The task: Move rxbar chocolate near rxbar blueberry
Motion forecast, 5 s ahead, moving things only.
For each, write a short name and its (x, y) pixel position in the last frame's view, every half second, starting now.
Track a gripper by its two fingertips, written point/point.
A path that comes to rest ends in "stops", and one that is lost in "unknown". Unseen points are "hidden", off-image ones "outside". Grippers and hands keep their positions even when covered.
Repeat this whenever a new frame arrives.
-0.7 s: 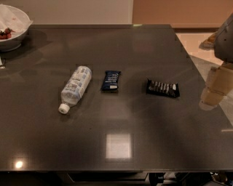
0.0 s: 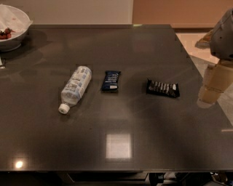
black chocolate RXBAR: (163, 89) (163, 89) (163, 89) (163, 89) (163, 89) (163, 89) (162, 89) (160, 89) (159, 89) (154, 86) (146, 84)
robot gripper: (203, 105)/(197, 45) (192, 100)/(187, 49) (181, 95)/(177, 52) (172, 95)/(169, 58) (170, 103)/(165, 68) (167, 110)/(162, 78) (166, 108)/(161, 82) (165, 100)/(161, 83) (164, 93)/(161, 84) (158, 88)/(155, 85) (150, 87)/(147, 83)

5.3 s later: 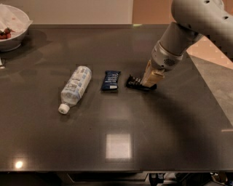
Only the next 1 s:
black chocolate RXBAR: (141, 83) (136, 81) (131, 80)
robot gripper: (145, 86)/(142, 82) (139, 83)/(137, 79) (134, 80)/(132, 76)

